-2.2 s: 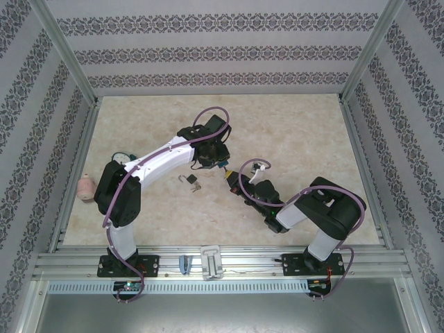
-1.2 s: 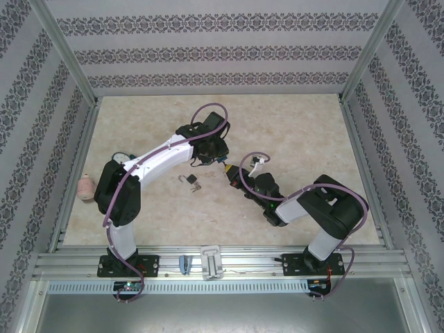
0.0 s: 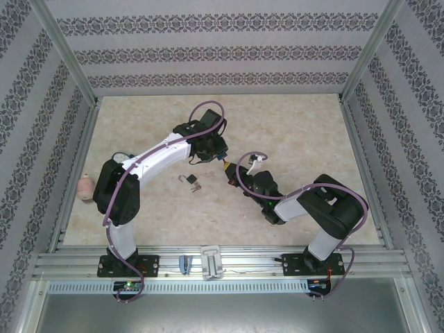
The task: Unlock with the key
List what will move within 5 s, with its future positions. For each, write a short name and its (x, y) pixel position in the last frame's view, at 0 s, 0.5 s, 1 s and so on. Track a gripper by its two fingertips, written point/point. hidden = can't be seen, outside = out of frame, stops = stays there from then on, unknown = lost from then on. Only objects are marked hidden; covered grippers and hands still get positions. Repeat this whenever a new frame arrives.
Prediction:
blue padlock: (221, 155) (221, 154) (221, 153) (220, 153) (220, 154) (220, 155) (219, 156) (217, 156) (218, 154) (220, 154) (226, 163)

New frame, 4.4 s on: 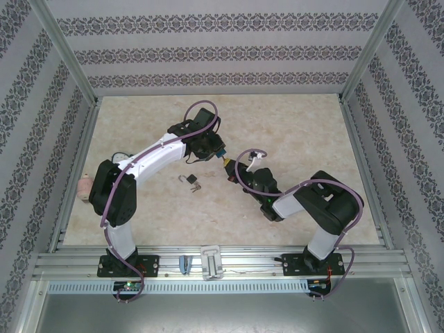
blue padlock: (219, 152) (225, 161) (230, 171) (231, 173) (232, 174) (232, 175) (231, 175) stops
silver keys on a ring: (225, 161) (231, 168) (237, 175) (245, 179) (255, 182) (262, 184) stops
robot's left gripper: (216, 153)/(221, 149) (215, 156)/(220, 153) (209, 161)/(217, 156) (228, 156)/(238, 152) (237, 157)/(247, 156) (230, 168)/(239, 168) (225, 179)/(234, 179) (223, 178)/(233, 176) (222, 174)/(233, 172) (223, 177)/(233, 175) (224, 177)/(231, 176)
robot's right gripper: (227, 159)/(227, 159) (227, 162)/(228, 162) (236, 173)/(236, 173) (253, 174)/(253, 174) (264, 182)/(264, 182) (264, 184)/(264, 184) (264, 183)/(265, 183) (265, 182)/(265, 182) (268, 184)/(268, 184) stops

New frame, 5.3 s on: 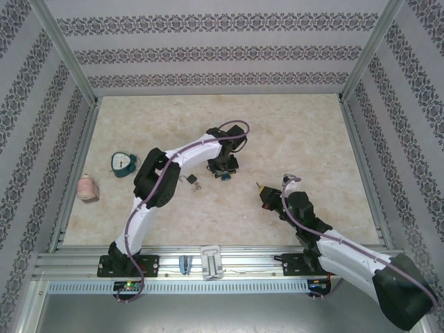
blue padlock: (225, 176) (215, 155) (214, 157) (213, 155) (214, 155) (215, 156) (215, 156) (215, 156) (215, 156) stops
silver keys on a ring: (259, 187) (234, 172) (222, 166) (220, 169) (220, 166) (221, 166) (222, 167) (221, 166) (222, 166) (221, 164) (221, 163)
robot's left gripper: (221, 176)/(228, 174) (211, 155)/(218, 152) (210, 157)/(215, 154) (210, 156)/(215, 152) (211, 157)/(216, 152) (211, 157)/(217, 153) (211, 157)/(217, 153) (212, 157)/(217, 153) (212, 157)/(217, 152) stops
robot's right gripper: (261, 187)/(261, 187) (236, 170)/(236, 170) (222, 164)/(223, 164) (221, 167)/(222, 167) (222, 164)/(222, 164) (223, 163)/(223, 163) (224, 165)/(224, 165) (223, 163)/(223, 163) (224, 165)/(224, 165) (224, 160)/(224, 161) (222, 160)/(222, 160)

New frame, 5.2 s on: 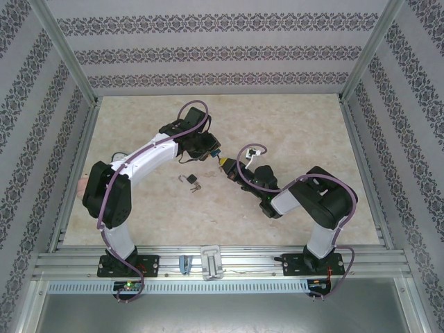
robot's left gripper: (212, 153)/(217, 148) (212, 153)/(217, 149) (213, 154)/(218, 149) (213, 153)/(218, 149) (214, 152)/(219, 148) (214, 151)/(219, 146) (216, 150)/(221, 146) (216, 153)/(222, 149) (216, 156)/(222, 152) (215, 159)/(221, 155) (217, 160)/(223, 156)

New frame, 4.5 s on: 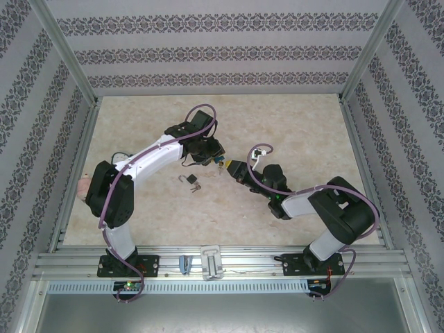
blue padlock: (218, 157) (219, 154) (220, 150) (221, 146) (221, 146) (220, 149) (219, 159) (221, 157) (224, 156) (228, 155) (231, 158)
silver keys on a ring: (221, 166) (222, 162) (222, 158) (223, 154) (224, 154) (224, 158) (221, 168) (223, 166) (226, 165) (231, 164) (236, 166)
robot's left gripper: (215, 159)/(221, 155) (217, 160)/(223, 156) (217, 157)/(223, 153) (220, 147)/(224, 143) (222, 137)/(224, 133) (218, 149)/(221, 145) (218, 160)/(222, 155) (219, 159)/(223, 155) (224, 159)/(228, 154) (226, 157)/(230, 152) (222, 153)/(227, 148)
robot's right gripper: (226, 162)/(229, 164) (224, 164)/(225, 165) (224, 160)/(224, 160) (226, 151)/(226, 152) (227, 143)/(227, 143) (228, 157)/(230, 159) (221, 165)/(226, 166) (221, 162)/(228, 162) (224, 162)/(230, 162) (226, 159)/(228, 159) (235, 162)/(236, 161)

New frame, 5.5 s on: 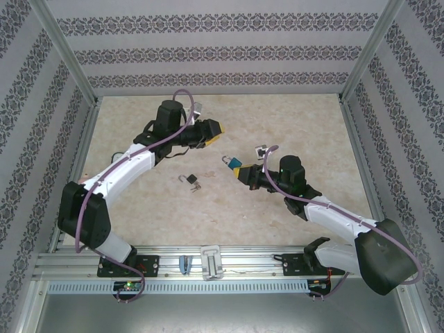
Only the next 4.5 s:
silver keys on a ring: (239, 171) (240, 170) (242, 168) (238, 169) (232, 168) (228, 170) (234, 173) stops
robot's left gripper: (219, 136)/(224, 131) (229, 149)/(234, 145) (224, 152)/(229, 148) (202, 159)/(208, 153) (202, 158)/(207, 153) (202, 159)/(207, 153) (202, 162)/(206, 156) (181, 169)/(196, 154) (142, 155)/(166, 146) (118, 162)/(143, 157)
robot's right gripper: (234, 170)/(235, 170) (236, 166)/(237, 166) (239, 163)/(240, 163) (235, 167)/(236, 167) (226, 160)/(227, 161) (227, 163)/(229, 165) (237, 167)/(241, 171) (254, 157)/(270, 164) (281, 143)/(307, 147) (298, 151)/(323, 156)

